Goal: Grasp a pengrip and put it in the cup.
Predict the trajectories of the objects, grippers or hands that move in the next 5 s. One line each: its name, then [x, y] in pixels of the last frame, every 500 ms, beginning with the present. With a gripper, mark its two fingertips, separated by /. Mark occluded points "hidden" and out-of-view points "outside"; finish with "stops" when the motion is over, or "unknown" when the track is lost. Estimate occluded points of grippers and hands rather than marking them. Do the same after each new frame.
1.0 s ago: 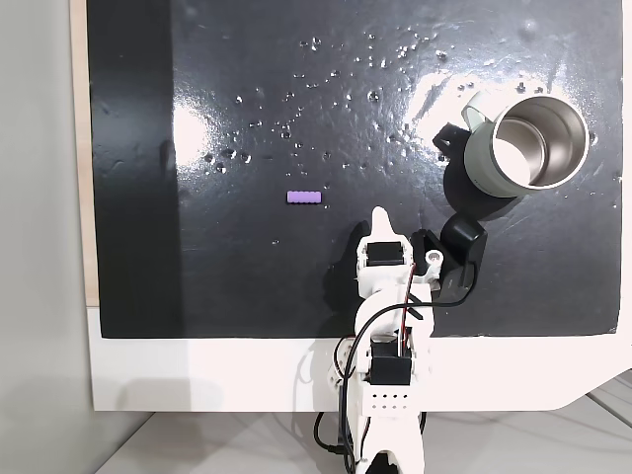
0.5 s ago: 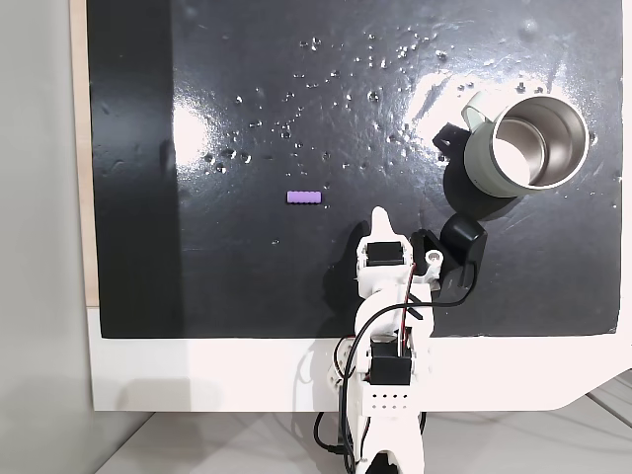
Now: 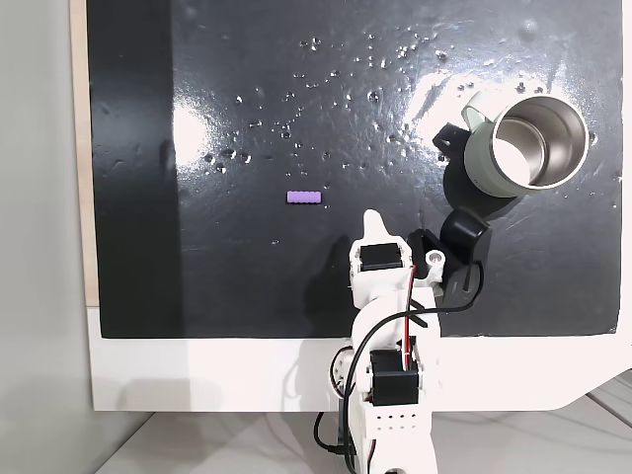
purple pengrip: [304, 198] [304, 198] [304, 198] hidden hidden hidden hidden hidden [445, 189] [518, 170] [564, 145]
gripper: [376, 212]/[376, 212] [327, 213]/[327, 213] [319, 205]/[327, 181] [311, 201]/[319, 173] [312, 203]/[320, 176] [310, 200]/[316, 176] [309, 197]/[310, 196] [347, 198]/[348, 197] [435, 190]/[436, 188] [522, 174]/[523, 172] [579, 138]/[579, 137]

